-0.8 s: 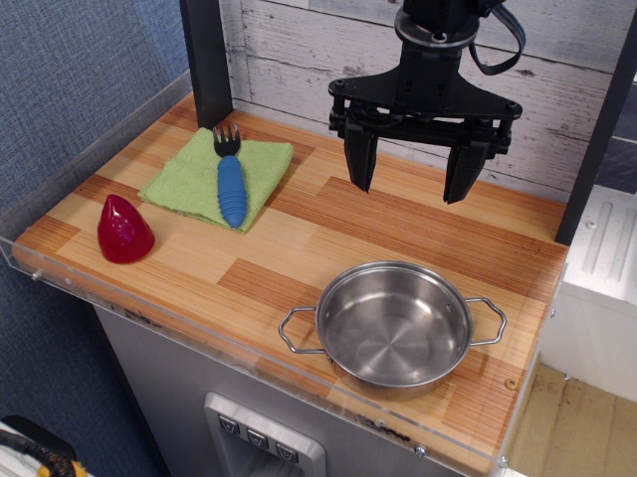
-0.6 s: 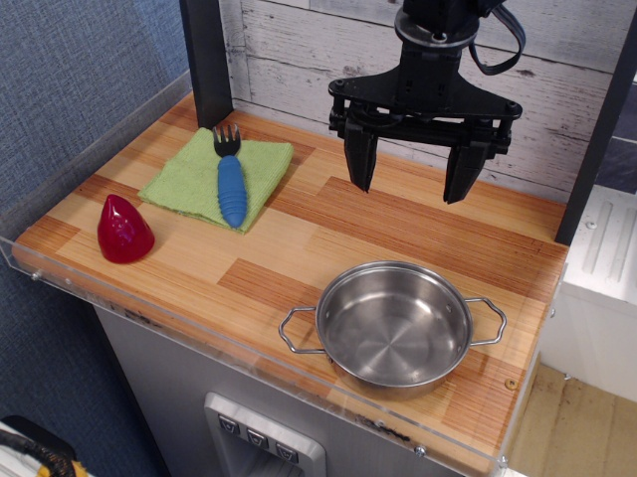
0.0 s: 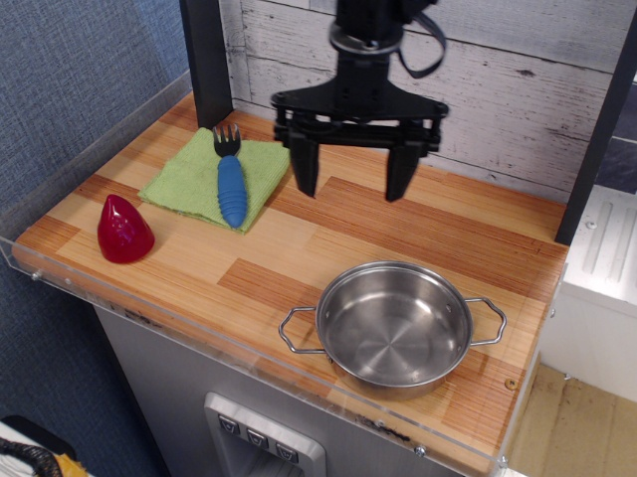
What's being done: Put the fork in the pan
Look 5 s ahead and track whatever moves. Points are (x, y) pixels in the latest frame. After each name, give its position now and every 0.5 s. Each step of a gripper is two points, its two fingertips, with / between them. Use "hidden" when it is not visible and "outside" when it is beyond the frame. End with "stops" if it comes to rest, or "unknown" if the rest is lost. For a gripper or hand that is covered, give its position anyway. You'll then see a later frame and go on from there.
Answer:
fork with blue handle: (230, 179) (230, 179) (230, 179) (230, 179) (230, 179) (230, 179) (230, 179) (226, 171) (219, 158) (214, 138) (241, 159)
black robot gripper: (309, 196)/(393, 201) (238, 165)/(304, 163) (207, 164)/(273, 159) (191, 173)/(257, 166) (197, 184)/(252, 177) (206, 190)/(250, 185) (212, 193)/(249, 189) (210, 184)/(245, 180) (203, 171)/(238, 165) (197, 152)/(233, 146) (222, 172)/(261, 166)

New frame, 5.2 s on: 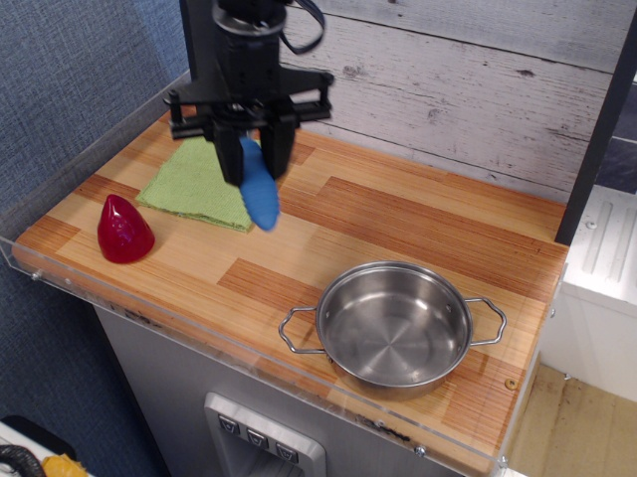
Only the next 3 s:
fork with blue handle: (254, 172) (336, 259) (423, 351) (435, 379) (427, 375) (414, 374) (411, 374)
black robot gripper: (235, 185)/(275, 178) (319, 274)/(360, 262) (404, 366)/(449, 352) (418, 396)/(463, 382) (411, 392)/(455, 380) (387, 383)/(464, 363) (352, 311)/(442, 299)

